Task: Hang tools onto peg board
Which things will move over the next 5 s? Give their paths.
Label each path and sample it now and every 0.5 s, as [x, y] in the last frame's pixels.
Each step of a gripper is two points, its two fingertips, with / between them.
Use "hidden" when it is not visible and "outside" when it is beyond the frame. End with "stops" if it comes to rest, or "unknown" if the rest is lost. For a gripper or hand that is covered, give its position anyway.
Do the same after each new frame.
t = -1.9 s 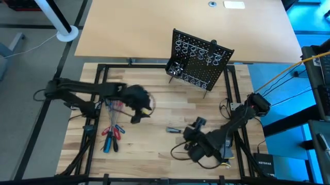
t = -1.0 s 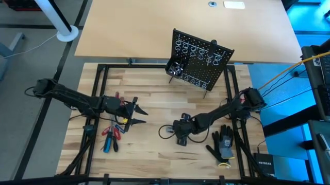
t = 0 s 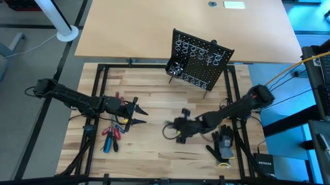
gray-handled screwdriver: [176, 125] [195, 93] [220, 62] [234, 47] [229, 42] [224, 43] [223, 48] [222, 52] [221, 54] stops
robot's left gripper: [148, 115]/[147, 122] [148, 115]/[147, 122] [148, 115]/[147, 122] [148, 115]/[147, 121] [148, 115]/[147, 121] [148, 115]/[147, 121] [148, 115]/[147, 121] [148, 114]/[147, 121] [148, 114]/[147, 121] [148, 114]/[147, 121] [141, 112]/[142, 118]
robot's right gripper: [172, 126]/[173, 123] [192, 89]/[194, 86] [218, 61]/[221, 59] [230, 41]/[234, 39] [226, 37]/[229, 36] [222, 39]/[226, 38] [220, 45]/[224, 44] [218, 46]/[226, 43] [219, 49]/[228, 43] [191, 97]/[196, 86] [173, 133]/[173, 123]

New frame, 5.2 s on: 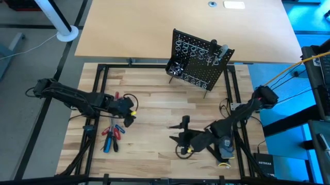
large red-handled screwdriver: [118, 113] [118, 113] [118, 113] [118, 113] [118, 113] [118, 112] [126, 107] [138, 98] [149, 91] [155, 80] [166, 60]
robot's left gripper: [133, 112]/[136, 117] [120, 109]/[125, 112] [117, 107]/[122, 110] [119, 106]/[123, 108] [121, 106]/[126, 108] [123, 106]/[125, 107] [130, 101]/[131, 103] [143, 89]/[145, 91] [152, 88]/[153, 91] [155, 75]/[156, 79] [170, 57]/[171, 61]
robot's right gripper: [169, 136]/[170, 127] [165, 130]/[166, 121] [164, 129]/[164, 121] [163, 129]/[164, 121] [163, 129]/[164, 121] [163, 129]/[164, 121] [165, 128]/[167, 120] [170, 136]/[172, 127] [183, 137]/[187, 130] [182, 136]/[186, 129] [181, 134]/[186, 127]

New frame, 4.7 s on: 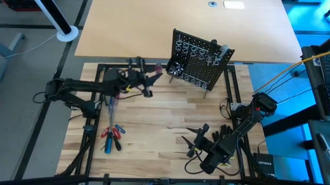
large red-handled screwdriver: [158, 72] [171, 52] [174, 31] [178, 26] [178, 26] [177, 27] [177, 28] [180, 32] [180, 41] [180, 47] [179, 47]
robot's left gripper: [161, 68]/[162, 72] [174, 47]/[175, 51] [175, 27]/[176, 31] [180, 23]/[181, 26] [182, 27]/[183, 29] [179, 24]/[180, 27] [179, 25]/[180, 29] [182, 30]/[183, 33] [182, 38]/[183, 41] [183, 45]/[184, 48] [182, 43]/[183, 46]
robot's right gripper: [182, 136]/[186, 128] [181, 132]/[186, 125] [182, 133]/[187, 125] [184, 130]/[188, 123] stops

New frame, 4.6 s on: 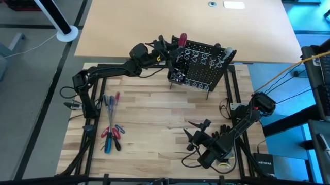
large red-handled screwdriver: [180, 48] [179, 47] [178, 47] [177, 47] [176, 46] [175, 46] stops
robot's left gripper: [183, 45]/[184, 48] [182, 43]/[183, 46] [181, 42]/[182, 45] [176, 43]/[177, 46] [176, 43]/[178, 46] [177, 39]/[179, 46] [160, 44]/[163, 52] [134, 77]/[137, 83] [129, 90]/[133, 95] [118, 99]/[122, 104] [110, 117]/[115, 121]
robot's right gripper: [184, 129]/[189, 122] [184, 130]/[189, 123] [184, 130]/[189, 123] [184, 130]/[189, 123] [184, 130]/[189, 123] [184, 130]/[189, 123] [184, 130]/[189, 123] [184, 130]/[189, 123] [182, 134]/[186, 127] stops

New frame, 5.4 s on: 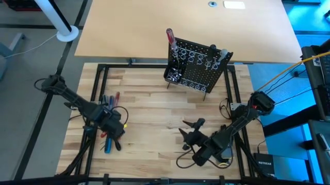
large blue and black screwdriver: [110, 133] [109, 134] [111, 134] [112, 134] [114, 130] [123, 126] [137, 125] [147, 124] [150, 121] [152, 120] [152, 118]
robot's left gripper: [109, 129]/[114, 133] [107, 138]/[113, 142] [107, 136]/[112, 140] [108, 136]/[111, 138] [107, 131]/[110, 134] [120, 122]/[122, 126] [138, 118]/[136, 122] [148, 113]/[146, 116] [152, 112]/[149, 113] stops
robot's right gripper: [179, 128]/[183, 121] [177, 122]/[181, 115] [177, 122]/[180, 115] [177, 122]/[180, 115] [177, 124]/[180, 117] [176, 125]/[180, 118] [171, 132]/[174, 124] [161, 132]/[163, 124] [152, 123]/[155, 118] [150, 125]/[151, 121] [152, 122]/[152, 122]

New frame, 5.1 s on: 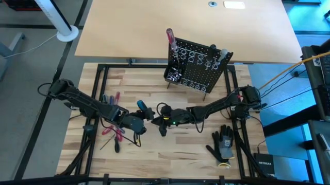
large blue and black screwdriver: [152, 118] [153, 115] [159, 117] [169, 116] [170, 115] [164, 116] [161, 117] [163, 115] [163, 108] [163, 87] [164, 68]
robot's left gripper: [155, 112]/[151, 113] [150, 100]/[148, 101] [141, 96]/[140, 99] [140, 104]/[141, 110] [156, 112]/[155, 118] [160, 108]/[157, 118] [158, 109]/[156, 118] [156, 105]/[156, 111] [162, 100]/[162, 107] [161, 85]/[163, 92] [167, 50]/[170, 56]
robot's right gripper: [151, 121]/[152, 121] [152, 120]/[152, 120] [161, 120]/[161, 119] [170, 118]/[171, 117] [172, 118]/[173, 117] [165, 118]/[165, 117] [162, 118]/[162, 117] [162, 117]/[162, 116] [163, 120]/[165, 114] [185, 126]/[188, 118] [183, 132]/[186, 125]

